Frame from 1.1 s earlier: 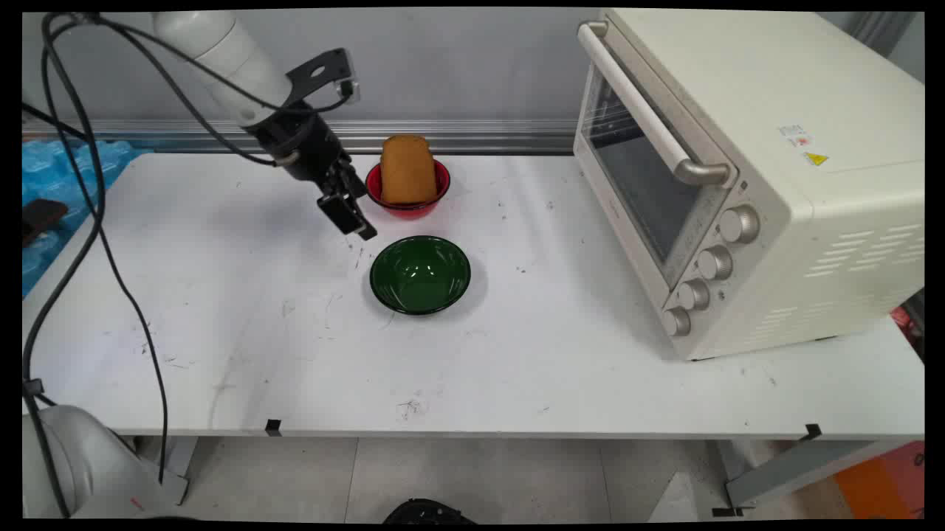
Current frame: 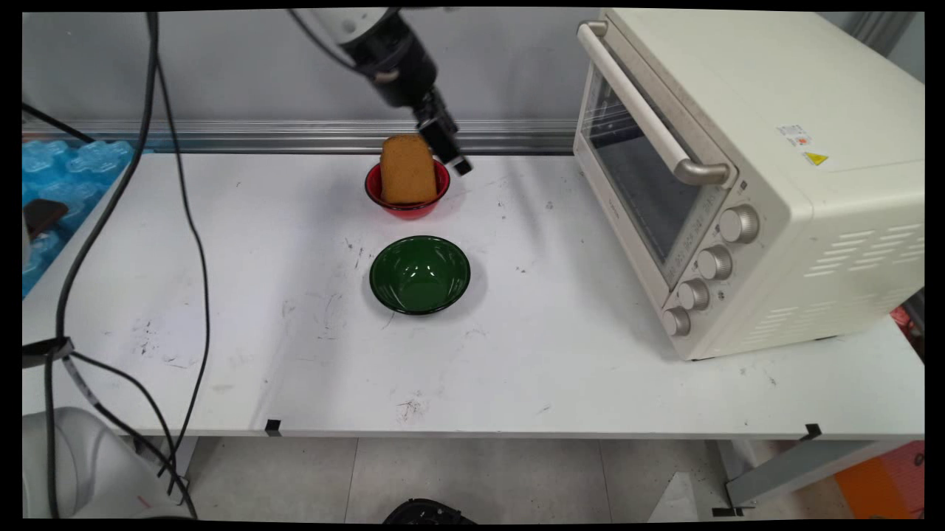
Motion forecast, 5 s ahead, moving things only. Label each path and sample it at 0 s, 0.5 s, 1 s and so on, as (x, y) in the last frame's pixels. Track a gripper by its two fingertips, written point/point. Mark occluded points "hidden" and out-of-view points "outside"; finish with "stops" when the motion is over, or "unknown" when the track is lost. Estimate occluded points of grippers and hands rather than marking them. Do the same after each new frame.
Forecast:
toaster oven door with handle: (644, 153) (644, 153) (644, 153) (644, 153) (644, 153) (644, 153) (644, 153) (644, 153) (642, 154) (635, 157) (623, 162)
black robot gripper: (467, 171)/(461, 167) (522, 126)/(518, 122) (564, 86)/(560, 82) (599, 63)/(593, 59) (625, 57)/(619, 54) (638, 65)/(632, 62) (646, 76)/(640, 73) (650, 89)/(644, 86) (647, 98)/(641, 95) (635, 105)/(629, 103) (612, 119)/(606, 116)

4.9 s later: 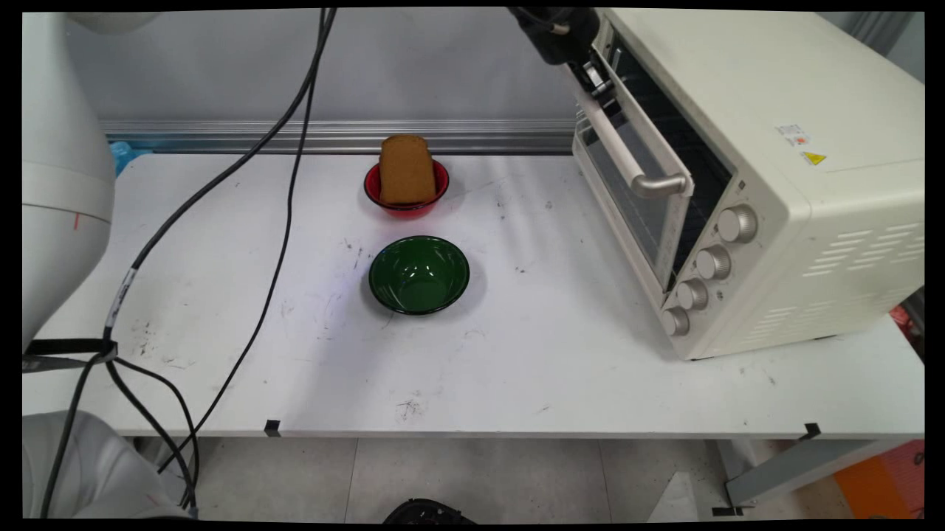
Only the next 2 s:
toaster oven door with handle: (626, 161) (614, 166) (596, 175) (580, 184) (567, 193)
black robot gripper: (617, 114)/(611, 111) (598, 133)/(592, 131) (566, 148)/(560, 145) (534, 157)/(528, 154) (514, 177)/(506, 176)

